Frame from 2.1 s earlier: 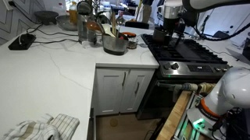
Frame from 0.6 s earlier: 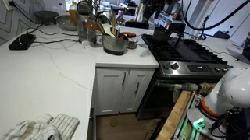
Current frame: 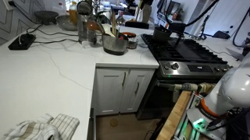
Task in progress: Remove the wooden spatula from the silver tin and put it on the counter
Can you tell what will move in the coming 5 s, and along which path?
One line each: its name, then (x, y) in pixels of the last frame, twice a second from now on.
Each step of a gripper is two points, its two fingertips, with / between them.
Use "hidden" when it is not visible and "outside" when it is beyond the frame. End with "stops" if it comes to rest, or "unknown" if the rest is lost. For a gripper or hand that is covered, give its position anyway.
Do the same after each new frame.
wooden spatula: (114, 27) (114, 27) (114, 27) (114, 27) (114, 27) (114, 27) (115, 27) (116, 26) (116, 23) (116, 16) (117, 12)
gripper: (141, 8)/(129, 8) (140, 8)/(128, 8) (135, 10)/(123, 9) (127, 10)/(115, 9) (123, 11)/(112, 9) (121, 12)/(111, 10) (119, 12)/(114, 11) (117, 11)/(116, 10) (117, 5)/(117, 5) outside outside

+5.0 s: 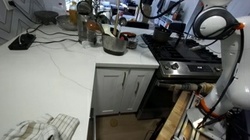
wooden spatula: (117, 12) (124, 11) (133, 13) (144, 16) (149, 26) (150, 35) (152, 41) (153, 42) (154, 42) stops
gripper: outside outside outside outside (151, 7)/(150, 7) (151, 21)/(150, 21) (153, 30)/(152, 30) (155, 34)/(155, 34) (155, 34)/(154, 34) (155, 34)/(154, 34) (154, 39)/(154, 39)

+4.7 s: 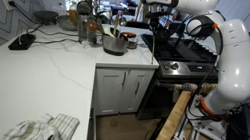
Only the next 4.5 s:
wooden spatula: (154, 43) (152, 45) (151, 47) (150, 47) (148, 47) (148, 50) (148, 54) stops
gripper: (155, 36)/(154, 36) (153, 41)/(153, 41) (152, 42)/(152, 42) (151, 42)/(150, 42) (149, 43)/(148, 43) (150, 43)/(147, 43) (151, 41)/(144, 39) (153, 36)/(144, 35) (151, 27)/(141, 28) (148, 18)/(138, 20)

